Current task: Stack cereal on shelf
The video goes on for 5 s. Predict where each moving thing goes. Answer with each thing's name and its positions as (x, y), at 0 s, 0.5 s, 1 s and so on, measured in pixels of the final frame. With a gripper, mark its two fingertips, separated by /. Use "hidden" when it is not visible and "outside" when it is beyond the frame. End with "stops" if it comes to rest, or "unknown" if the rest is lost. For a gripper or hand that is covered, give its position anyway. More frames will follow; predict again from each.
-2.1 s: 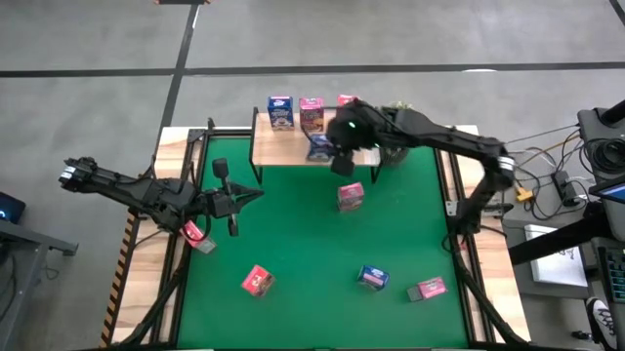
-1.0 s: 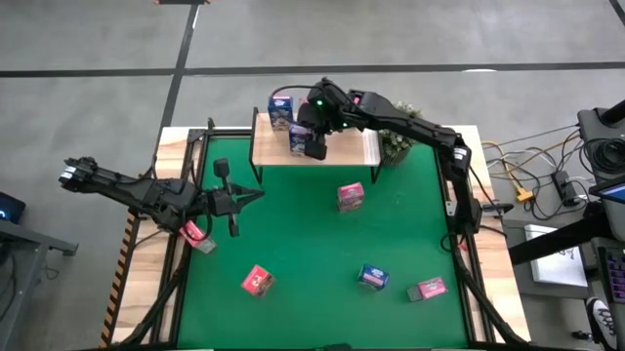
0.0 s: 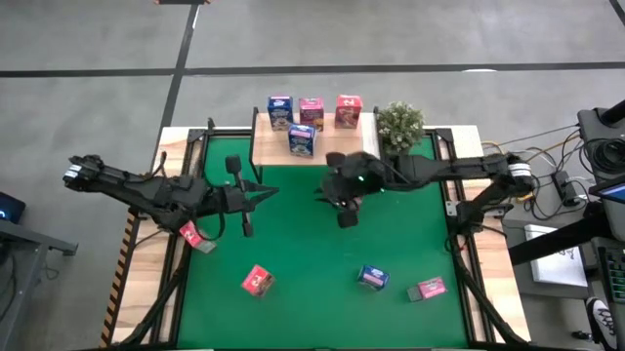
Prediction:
blue cereal box: (302, 140) (302, 140) (302, 140) (303, 140) (303, 140) (297, 137) (285, 133) (281, 132) stops
robot's left gripper: (280, 189)/(280, 189) (303, 184)/(303, 184) (312, 132)/(312, 132) (308, 131)/(308, 131) (311, 129)/(311, 129) (307, 129)/(307, 129) (294, 124)/(294, 124) (289, 123)/(289, 123) (288, 121)/(288, 121) (292, 120)/(292, 120) (267, 131)/(267, 131)
robot's right gripper: (315, 199)/(314, 195) (341, 215)/(340, 212) (353, 208)/(353, 205) (357, 207)/(356, 204) stops

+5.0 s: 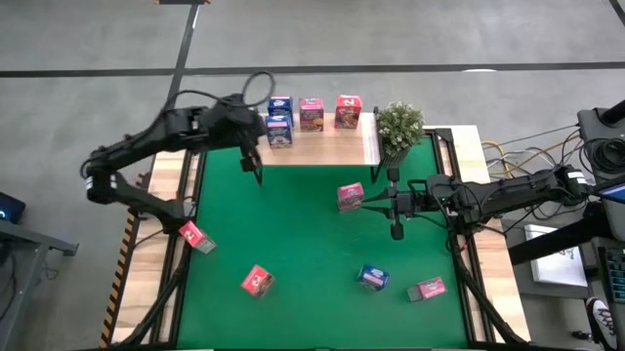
robot's left gripper: (265, 131)/(265, 131) (256, 121)/(256, 121) (268, 124)/(268, 124) (273, 122)/(273, 122) (283, 124)/(283, 124) (281, 124)/(281, 124) (287, 154)/(287, 154) (278, 179)/(278, 179) stops
robot's right gripper: (361, 206)/(361, 203) (361, 206)/(361, 203) (361, 206)/(361, 203) (361, 201)/(361, 198) (361, 201)/(361, 198) (361, 201)/(361, 198) (361, 202)/(361, 199) (357, 203)/(357, 200) (353, 197)/(354, 195) (349, 193)/(350, 186) (349, 202)/(350, 184)

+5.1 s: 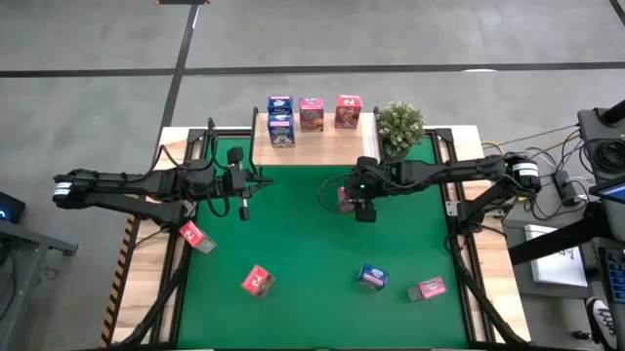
pink cereal box: (351, 197) (345, 193) (340, 189) (334, 181) (327, 158) (321, 139) stops
robot's right gripper: (349, 202)/(350, 183) (350, 201)/(350, 188) (348, 198)/(349, 187) (335, 175)/(337, 164) (326, 142)/(329, 131) (319, 140)/(322, 128) (318, 134)/(323, 119) (338, 156)/(341, 146) (338, 146)/(338, 145) (332, 147)/(332, 147) (319, 155)/(319, 155)

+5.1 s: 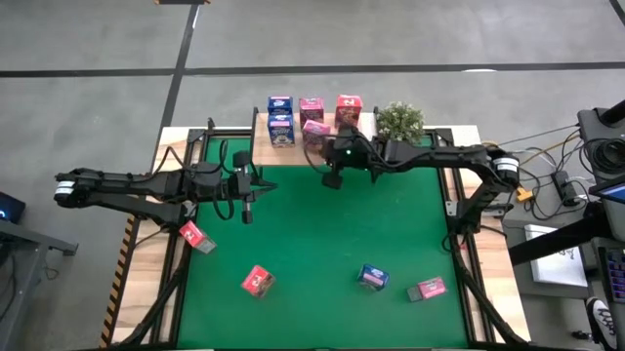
robot's right gripper: (319, 152)/(319, 152) (323, 144)/(323, 144) (336, 139)/(336, 139) (329, 139)/(329, 139) (319, 155)/(319, 155) (316, 148)/(316, 148) (315, 143)/(315, 143) (317, 148)/(317, 148) (328, 128)/(328, 128) (323, 135)/(323, 135) (312, 149)/(312, 149)

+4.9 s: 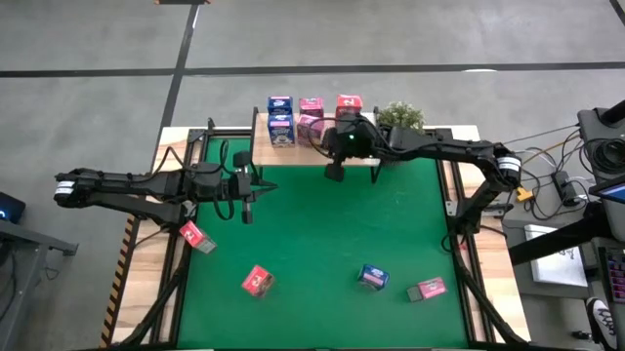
robot's left gripper: (278, 186)/(278, 186) (278, 186)/(278, 186) (278, 186)/(278, 186) (278, 186)/(278, 186) (275, 192)/(275, 192) (266, 214)/(266, 214) (263, 250)/(263, 250) (252, 280)/(256, 284) (245, 272)/(259, 283) (250, 275)/(263, 289) (252, 276)/(261, 286)
robot's right gripper: (319, 147)/(319, 147) (310, 141)/(310, 141) (315, 137)/(315, 137) (306, 136)/(306, 136) (313, 187)/(313, 187) (315, 203)/(315, 203) (328, 195)/(328, 195) (334, 194)/(334, 194) stops

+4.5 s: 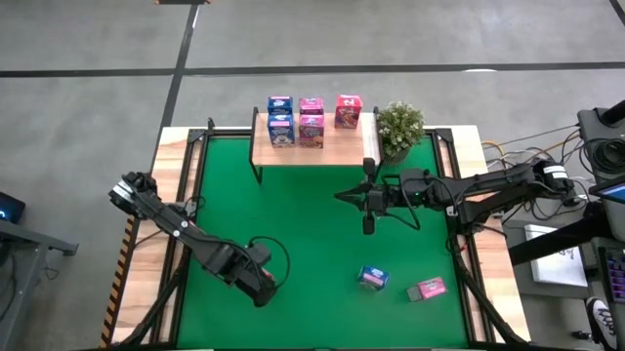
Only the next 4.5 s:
red cereal box: (258, 282) hidden hidden (297, 245) (307, 224) (325, 190) (340, 160) (345, 145) (346, 141) (347, 140)
robot's left gripper: (250, 275)/(263, 289) (252, 276)/(261, 286) (252, 272)/(259, 281) (280, 249)/(284, 260) (291, 219)/(293, 230) (303, 190)/(306, 201) (329, 150)/(330, 162) (335, 138)/(336, 150) (335, 134)/(337, 145) (338, 134)/(340, 145)
robot's right gripper: (334, 196)/(334, 196) (334, 196)/(334, 196) (334, 196)/(334, 196) (334, 197)/(334, 197) (345, 197)/(345, 197) (356, 195)/(356, 195) stops

